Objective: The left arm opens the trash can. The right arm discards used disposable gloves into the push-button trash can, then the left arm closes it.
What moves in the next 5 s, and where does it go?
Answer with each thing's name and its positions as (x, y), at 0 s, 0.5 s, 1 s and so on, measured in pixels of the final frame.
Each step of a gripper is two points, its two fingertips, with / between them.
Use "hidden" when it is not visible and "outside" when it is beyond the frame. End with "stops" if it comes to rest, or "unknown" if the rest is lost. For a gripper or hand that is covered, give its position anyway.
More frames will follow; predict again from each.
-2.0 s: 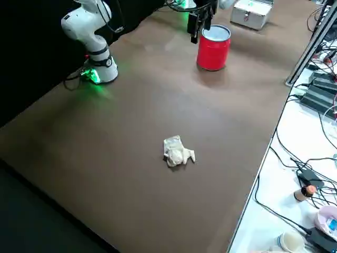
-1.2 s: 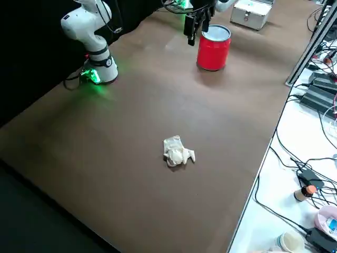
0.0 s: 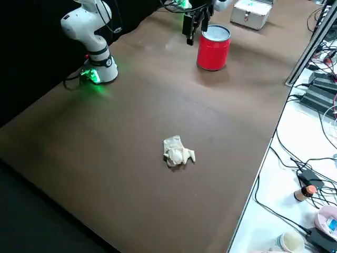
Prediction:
robot's left gripper: outside outside outside (215, 10)/(215, 10) (213, 19)/(213, 19) (213, 28)/(213, 28) (214, 31)/(214, 31) (212, 34)/(212, 34) (212, 35)/(212, 35) (213, 35)/(213, 35) (216, 25)/(216, 25)
robot's right gripper: (190, 44)/(203, 32) (187, 48)/(201, 36) (191, 54)/(205, 41) (187, 73)/(202, 60) (179, 130)/(193, 116) (175, 148)/(187, 134) (174, 159)/(179, 142) (182, 163)/(184, 146) (184, 162)/(186, 145) (179, 160)/(181, 144) (176, 162)/(178, 146)

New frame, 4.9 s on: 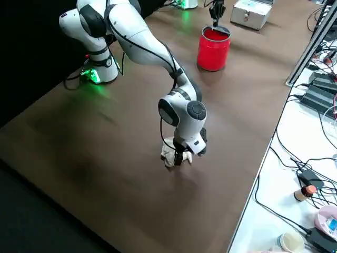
white disposable glove: (175, 152) (175, 153) (174, 154) (185, 131) (198, 103) (211, 76) (213, 57) (214, 38) (215, 31) (215, 32) (217, 30)
robot's left gripper: (215, 28)/(215, 28) (221, 4)/(222, 4) outside outside outside outside outside outside outside outside outside
robot's right gripper: (177, 162)/(178, 145) (175, 161)/(176, 148) (175, 158)/(175, 152) (177, 155)/(177, 155) (188, 128)/(189, 128) (209, 80)/(209, 79) (216, 40)/(216, 40) (216, 32)/(216, 32) (214, 32)/(214, 32) (215, 33)/(215, 33) (217, 30)/(217, 30)

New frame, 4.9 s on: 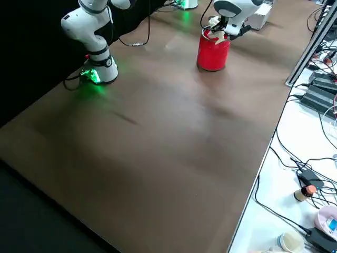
robot's right gripper: (217, 30)/(217, 30) (217, 30)/(217, 30) (217, 30)/(217, 30) (217, 29)/(217, 29) (216, 30)/(216, 30) (214, 33)/(219, 32) (211, 33)/(223, 31) (210, 29)/(221, 26) (214, 42)/(226, 38) (208, 74)/(219, 65) (203, 76)/(217, 64)

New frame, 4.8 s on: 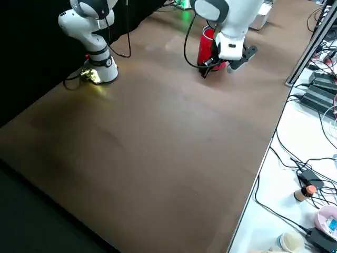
robot's left gripper: outside outside outside outside outside (222, 5)/(222, 5) (222, 10)/(222, 10) (223, 10)/(223, 10) (220, 14)/(220, 14) (220, 17)/(220, 17) (217, 21)/(217, 21)
robot's right gripper: (205, 77)/(217, 66) (202, 75)/(217, 63) (198, 58)/(213, 47) (190, 38)/(205, 27) (190, 44)/(203, 31) (190, 43)/(201, 30) stops

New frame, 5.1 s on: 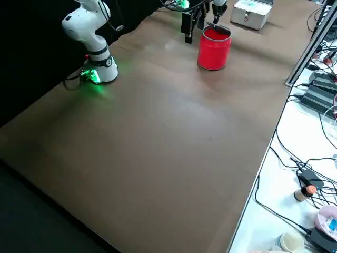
robot's left gripper: (216, 22)/(216, 22) (214, 26)/(214, 26) (212, 30)/(212, 30) (212, 33)/(212, 33) (212, 34)/(212, 34) (212, 34)/(212, 34) (212, 34)/(213, 34) (217, 21)/(217, 21) outside outside outside

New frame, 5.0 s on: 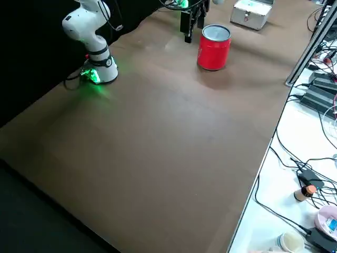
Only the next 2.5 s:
robot's right gripper: (188, 42)/(200, 29) (187, 38)/(198, 24) (186, 31)/(200, 19) stops

